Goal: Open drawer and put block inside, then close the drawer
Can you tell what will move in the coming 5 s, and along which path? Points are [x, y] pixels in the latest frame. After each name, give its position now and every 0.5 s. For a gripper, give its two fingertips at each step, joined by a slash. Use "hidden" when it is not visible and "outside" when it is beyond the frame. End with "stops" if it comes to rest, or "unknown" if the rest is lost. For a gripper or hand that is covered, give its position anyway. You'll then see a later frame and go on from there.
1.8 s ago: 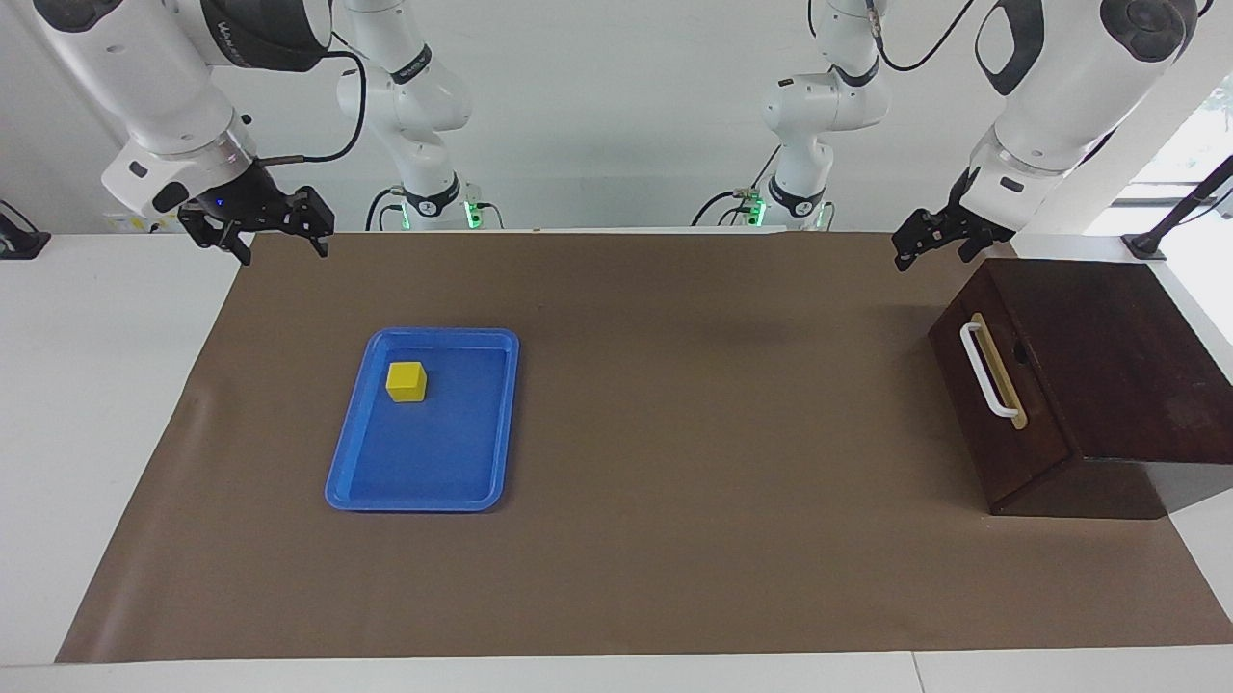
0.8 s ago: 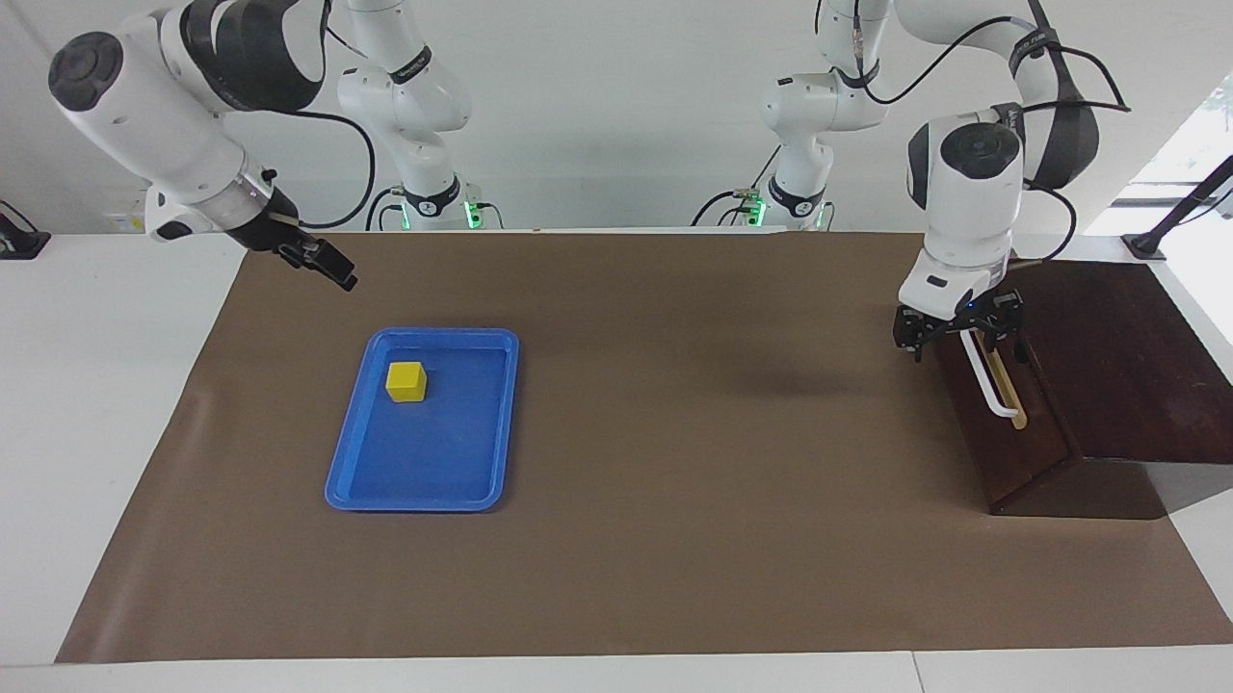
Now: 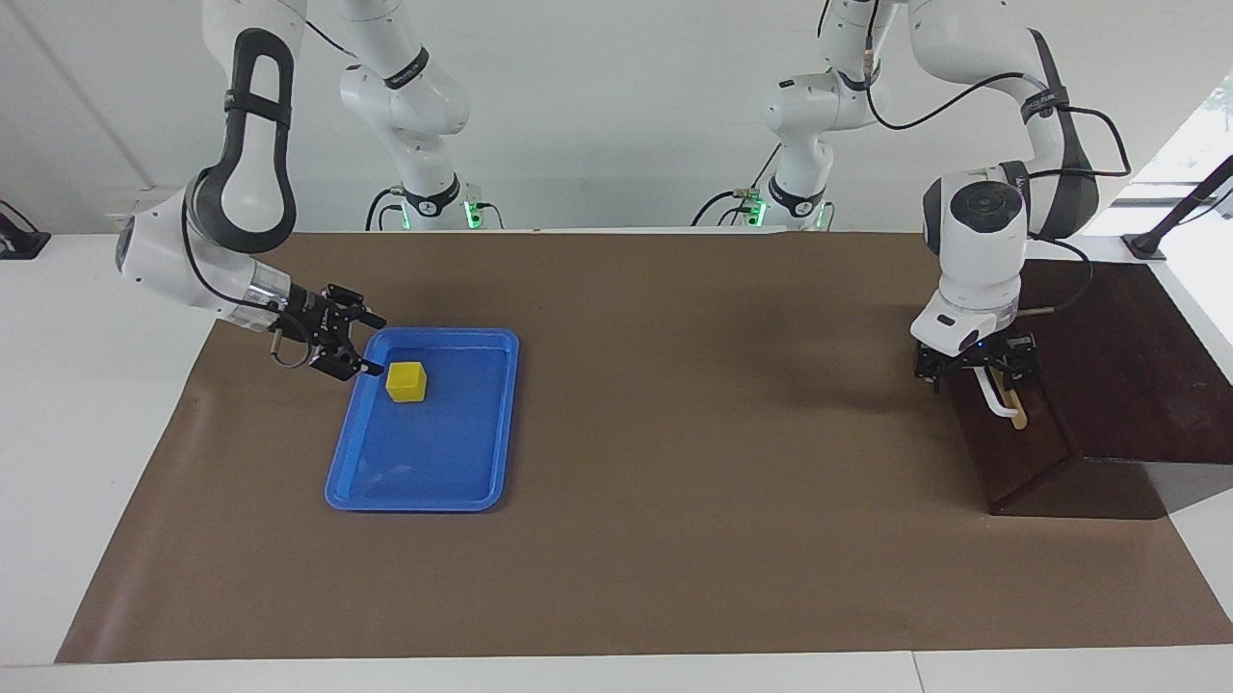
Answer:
yellow block: [407, 381] [407, 381] [407, 381] [407, 381] [408, 381] [419, 379] [518, 357] [626, 332] [641, 327] stops
wooden drawer with white handle: [1058, 373] [1035, 375] [979, 375] [970, 375] stops
robot's left gripper: [941, 391]/[1006, 388] [897, 400]/[959, 395] [828, 396]/[887, 391] [838, 391]/[900, 382] [846, 378]/[906, 364] [818, 333]/[850, 296] [747, 323]/[766, 280] [752, 337]/[742, 292] [696, 348]/[678, 303] [661, 354]/[646, 308] [648, 349]/[641, 321]
robot's right gripper: [387, 330]/[386, 373] [396, 351]/[397, 394] [397, 358]/[398, 400] [397, 358]/[398, 400] [396, 361]/[398, 402] [404, 370]/[404, 396] [518, 335]/[521, 366] [622, 315]/[626, 344] [630, 312]/[635, 341] stops

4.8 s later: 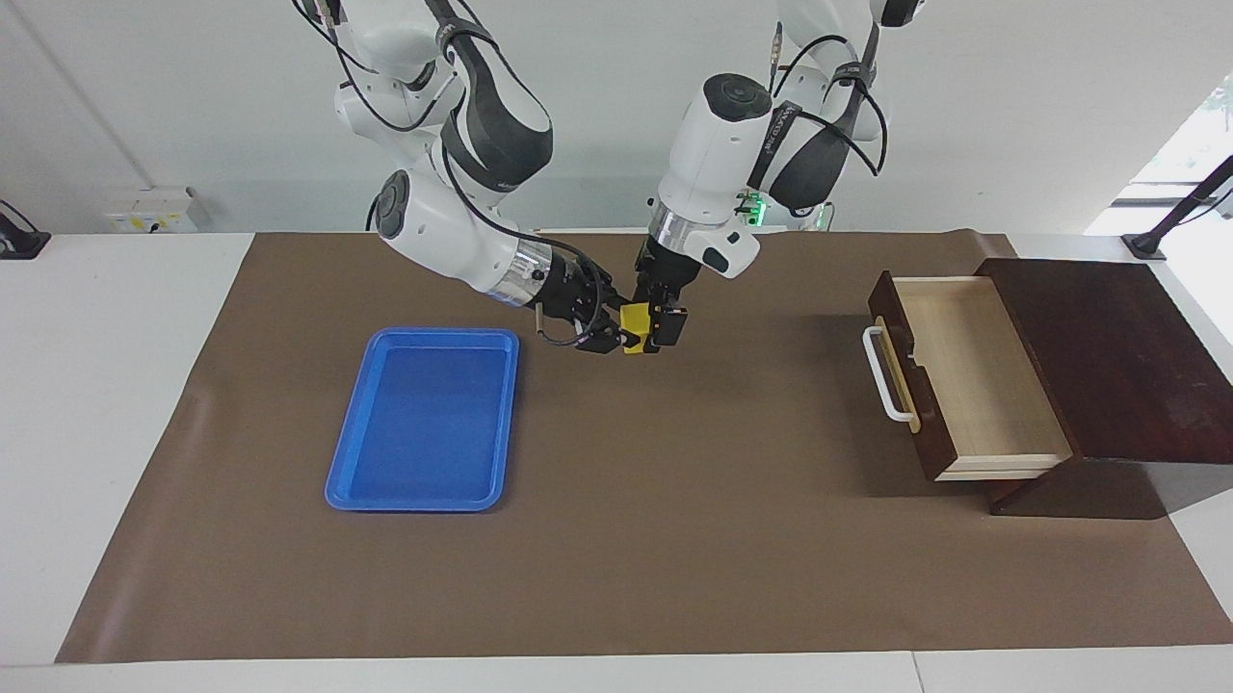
yellow block: [640, 327] [640, 327] [647, 327] [806, 321] [974, 327] [948, 341] [948, 348] [949, 348] [967, 345] [990, 345] hidden
wooden drawer with white handle: [969, 375] [969, 375] [969, 375] [969, 375] [969, 375] [969, 375] [969, 375] [969, 375] [979, 372] [1005, 372] [1037, 373]
robot's left gripper: [651, 353]/[639, 308] [648, 349]/[641, 322] [655, 350]/[648, 322] [827, 337]/[817, 307] [995, 349]/[980, 320] [956, 360]/[943, 333] [974, 365]/[951, 322] [875, 370]/[869, 324] [924, 385]/[909, 337] [958, 384]/[939, 337] [999, 382]/[976, 336]
robot's right gripper: [631, 312]/[635, 341] [631, 311]/[636, 340] [623, 306]/[625, 351] [595, 308]/[596, 362] [424, 302]/[447, 341] [301, 270]/[365, 275] [252, 232]/[327, 227] [260, 259]/[332, 256] [255, 254]/[327, 252] stops

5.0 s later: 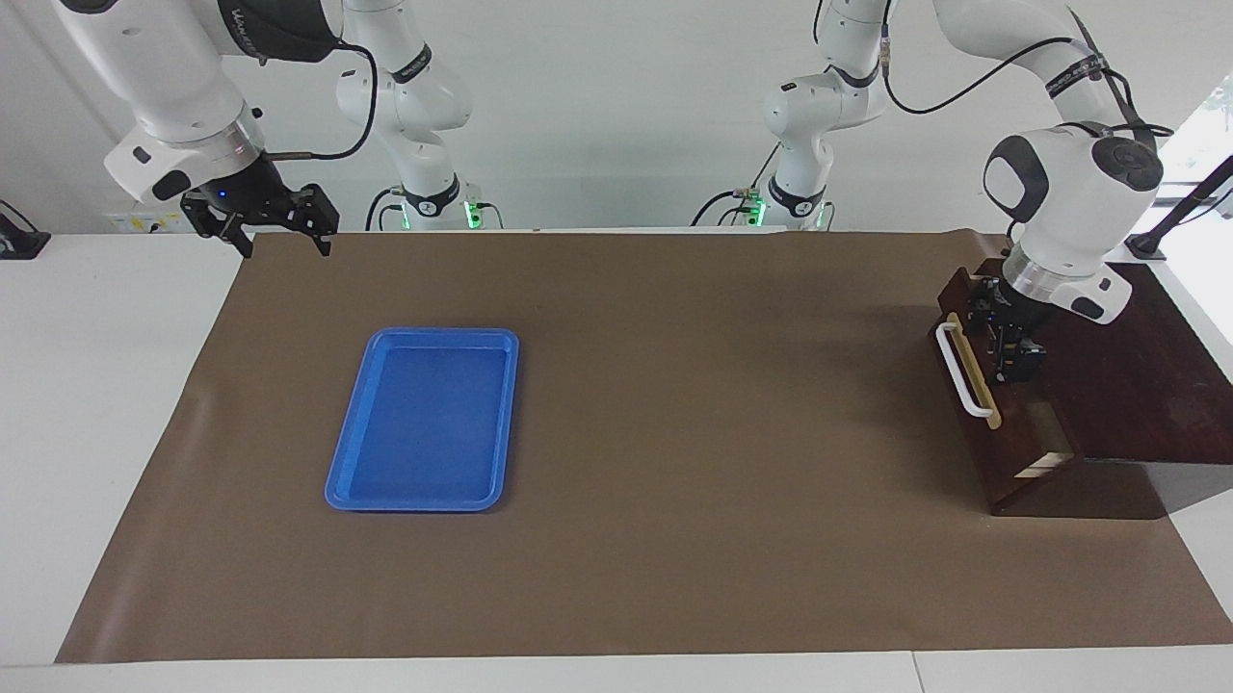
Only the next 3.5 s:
robot's left gripper: [997, 382]/[974, 336] [1021, 377]/[994, 332] [998, 379]/[976, 333] [971, 313]/[1001, 276] [916, 289]/[969, 270] [912, 284]/[968, 272] [910, 277]/[968, 267] [925, 262]/[986, 257]

